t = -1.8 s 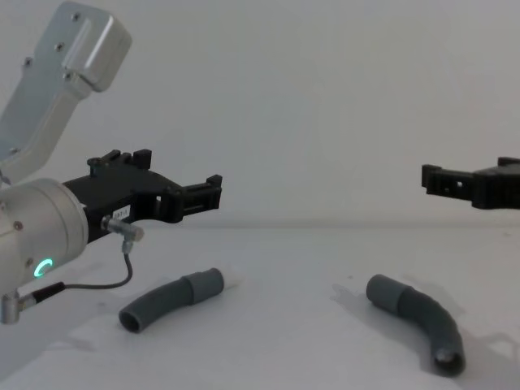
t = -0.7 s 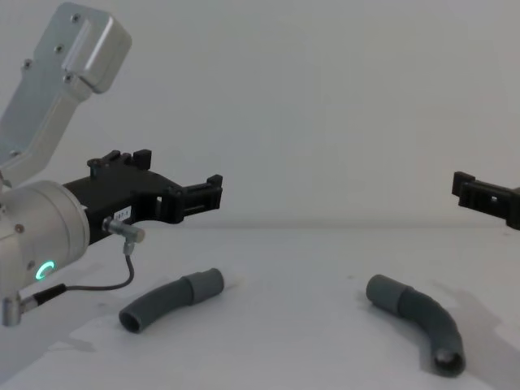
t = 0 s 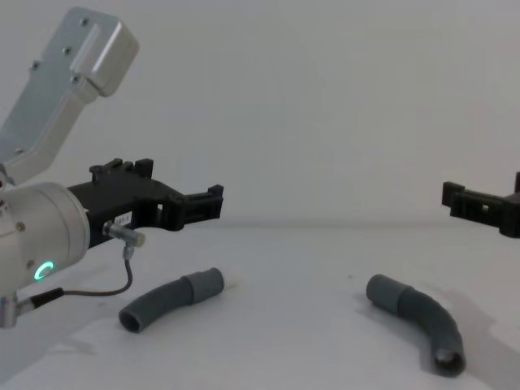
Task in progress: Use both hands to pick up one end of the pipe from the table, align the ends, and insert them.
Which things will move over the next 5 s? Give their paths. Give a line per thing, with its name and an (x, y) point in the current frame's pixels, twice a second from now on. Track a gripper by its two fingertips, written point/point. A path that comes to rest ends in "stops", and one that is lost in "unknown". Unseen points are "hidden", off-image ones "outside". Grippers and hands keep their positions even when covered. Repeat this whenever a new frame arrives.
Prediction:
gray hose with gray socket: (423, 318) (423, 318) (423, 318) (423, 318) (423, 318) (423, 318) (423, 318) (423, 318) (414, 320) stops
robot's left gripper: (151, 166)/(217, 194) (136, 198)/(200, 228) (133, 207)/(191, 239) (147, 208)/(202, 241) (156, 215)/(210, 248) (158, 224)/(213, 256) (159, 227)/(213, 257) (156, 229)/(211, 259) (155, 229)/(211, 259) (158, 235)/(212, 265) (166, 245)/(216, 276)
robot's right gripper: (444, 189)/(515, 175) (412, 224)/(478, 206) (392, 244)/(462, 234) (379, 267)/(450, 254) (371, 288)/(441, 270) (369, 299)/(438, 281) (370, 305)/(439, 290) (372, 309)/(435, 297) (385, 308)/(420, 302) (399, 306)/(411, 304) (400, 307)/(411, 305)

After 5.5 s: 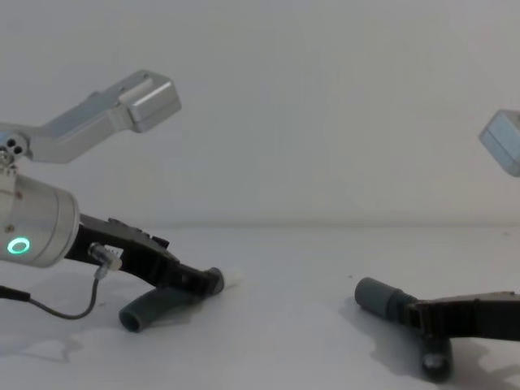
gray hose with white connector: (177, 296) (177, 296) (177, 296) (177, 296) (174, 294) (173, 293) (171, 290) (161, 262) (151, 222) (157, 203) (166, 195)
gray hose with gray socket: (413, 322) (413, 322) (413, 322) (413, 322) (413, 322) (413, 322) (410, 316) (402, 278) (391, 229) (379, 222) (370, 225)
robot's left gripper: (165, 247)/(212, 284) (168, 257)/(215, 294) (163, 265)/(212, 297) (166, 272)/(209, 297) (176, 278)/(198, 290) (178, 279)/(195, 289) (177, 280)/(194, 289) (165, 251)/(183, 262) (157, 205)/(173, 216) (168, 183)/(182, 196) (179, 180)/(189, 194)
robot's right gripper: (400, 307)/(411, 305) (400, 307)/(411, 305) (400, 307)/(411, 305) (400, 307)/(411, 304) (400, 307)/(411, 304) (400, 307)/(411, 305) (400, 306)/(411, 303) (392, 264)/(403, 261) (376, 211)/(387, 207) (359, 202)/(368, 197) (348, 209)/(355, 202)

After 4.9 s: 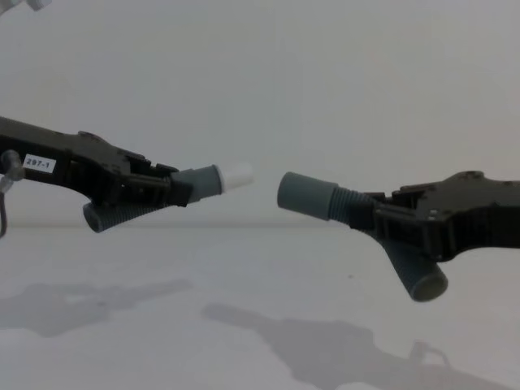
gray hose with white connector: (164, 194) (172, 198) (179, 202) (185, 205) (184, 207) (185, 210) (189, 214) (188, 217) (185, 219) (183, 222) (181, 224)
gray hose with gray socket: (370, 225) (370, 227) (371, 229) (372, 232) (374, 236) (369, 232) (364, 230) (359, 229) (356, 228) (355, 225) (355, 223)
robot's left gripper: (176, 180)/(187, 193) (191, 185)/(200, 200) (201, 189)/(210, 204) (201, 190)/(209, 206) (199, 191)/(207, 207) (200, 196)/(209, 211) (206, 199)/(214, 214) (207, 202)/(215, 217) (205, 203)/(212, 218) (203, 206)/(210, 221) (202, 207)/(208, 222)
robot's right gripper: (349, 209)/(356, 202) (347, 207)/(353, 199) (346, 207)/(352, 200) (352, 217)/(358, 210) (354, 222)/(361, 215) (349, 216)/(356, 209) (343, 214)/(350, 208) (337, 214)/(344, 208) (335, 214)/(342, 208) (335, 210)/(341, 203) (334, 208)/(339, 201)

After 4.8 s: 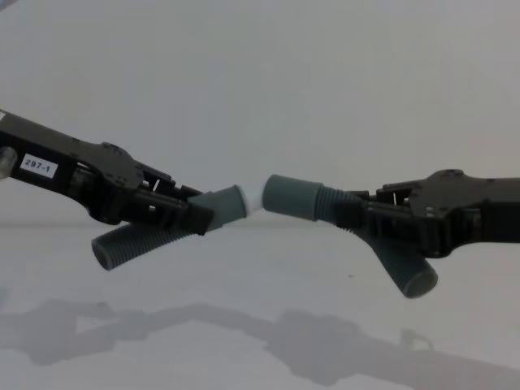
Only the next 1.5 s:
gray hose with white connector: (182, 223) (180, 226) (174, 229) (169, 232)
robot's left gripper: (202, 206)/(208, 222) (202, 207)/(207, 222) (198, 211)/(201, 227) (192, 215)/(194, 232)

